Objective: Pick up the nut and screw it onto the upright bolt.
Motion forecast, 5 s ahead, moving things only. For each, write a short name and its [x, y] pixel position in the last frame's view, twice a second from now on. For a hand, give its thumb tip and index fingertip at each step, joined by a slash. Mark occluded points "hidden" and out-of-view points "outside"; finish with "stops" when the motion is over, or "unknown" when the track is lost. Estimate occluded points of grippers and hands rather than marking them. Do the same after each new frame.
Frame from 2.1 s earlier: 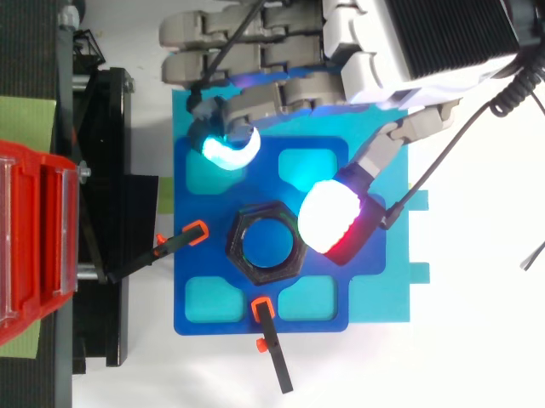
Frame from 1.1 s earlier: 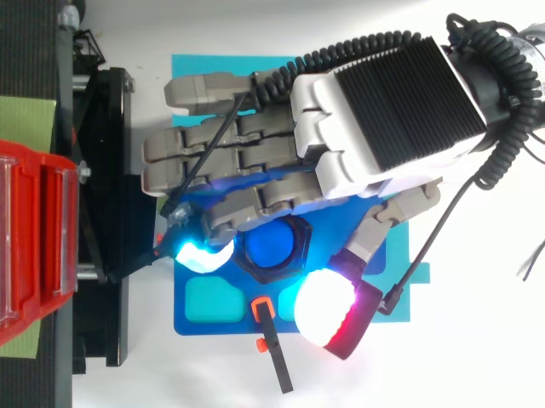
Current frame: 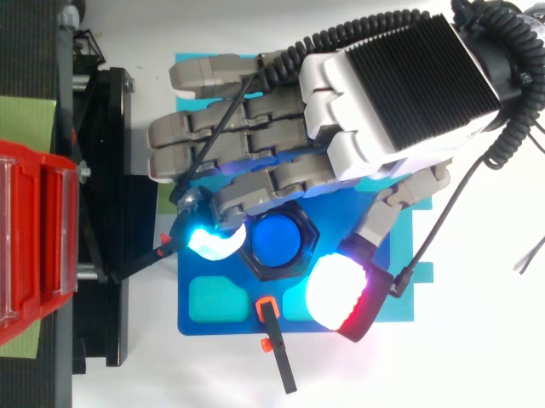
black hex nut: [278, 241] [278, 242] [274, 247] [269, 243] stops
five-fingered robot hand: [331, 298]/[217, 244] [334, 289]/[220, 235] [344, 268]/[232, 215] [356, 243]/[263, 190] [361, 260]/[236, 210] [348, 308]/[198, 261] [326, 353]/[181, 308] [322, 336]/[192, 290] [323, 315]/[208, 266] [328, 286]/[214, 239] [337, 266]/[217, 223]

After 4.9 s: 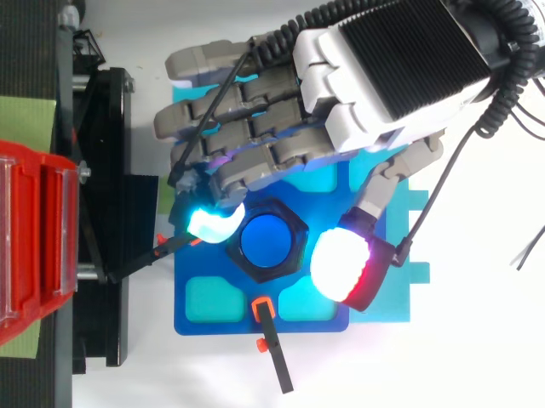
five-fingered robot hand: [335, 270]/[216, 227] [347, 251]/[221, 209] [359, 231]/[226, 192] [368, 247]/[220, 210] [355, 274]/[209, 239] [334, 272]/[198, 236] [340, 254]/[220, 213] [346, 236]/[242, 191] [353, 222]/[255, 174] [362, 220]/[234, 180] [350, 263]/[214, 227]

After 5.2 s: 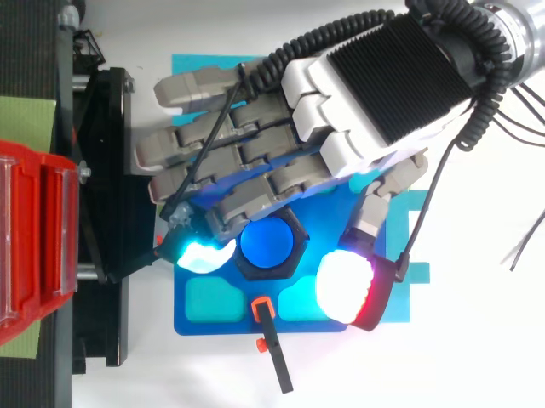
five-fingered robot hand: [340, 292]/[206, 258] [338, 287]/[204, 256] [349, 259]/[220, 226] [368, 211]/[265, 173] [383, 197]/[262, 165] [363, 229]/[228, 209] [349, 263]/[208, 245] [342, 278]/[200, 261] [341, 269]/[202, 255] [340, 261]/[204, 249] [341, 252]/[210, 237]

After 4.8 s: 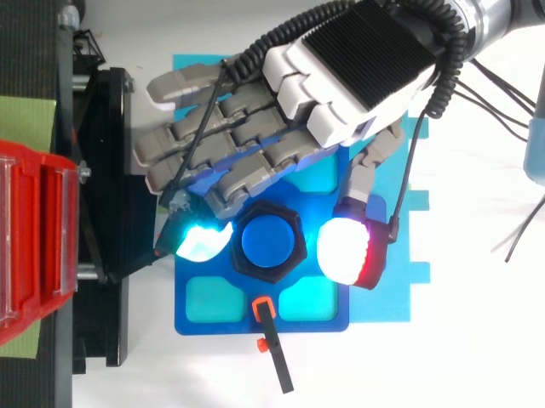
five-fingered robot hand: [339, 256]/[205, 245] [346, 239]/[222, 220] [359, 208]/[249, 183] [379, 182]/[259, 166] [376, 207]/[224, 205] [339, 253]/[190, 246] [327, 247]/[193, 237] [332, 232]/[208, 219] [337, 218]/[224, 201] [341, 231]/[218, 212] [345, 244]/[211, 223]

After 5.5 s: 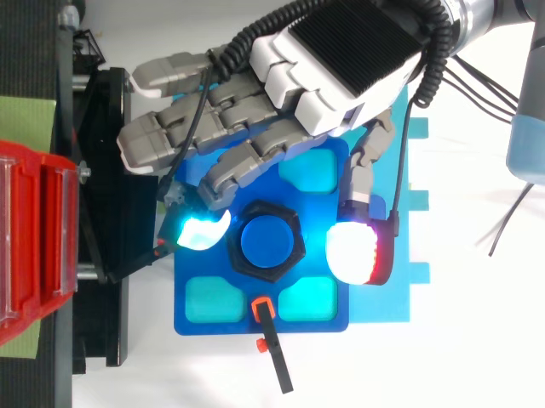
five-fingered robot hand: [349, 258]/[205, 234] [359, 247]/[216, 218] [369, 224]/[238, 189] [380, 210]/[226, 188] [365, 243]/[203, 227] [359, 261]/[201, 245] [357, 265]/[207, 248] [356, 260]/[216, 241] [366, 239]/[235, 213] [373, 224]/[249, 195] [376, 218]/[256, 190]

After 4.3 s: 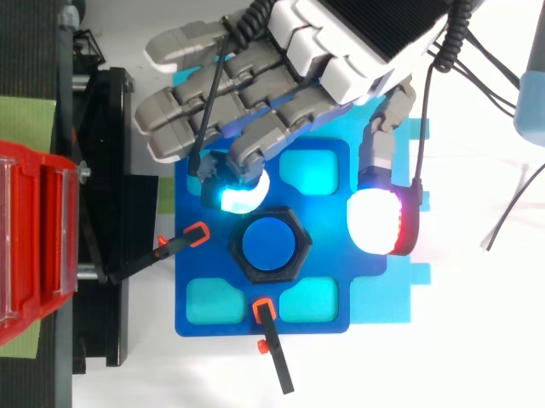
five-fingered robot hand: [371, 226]/[246, 196] [375, 221]/[253, 192] [378, 215]/[260, 187] [379, 215]/[252, 193] [377, 224]/[221, 216] [368, 220]/[206, 211] [362, 225]/[213, 212] [361, 227]/[221, 212] [363, 220]/[231, 200] [366, 210]/[242, 186] [377, 199]/[230, 185]

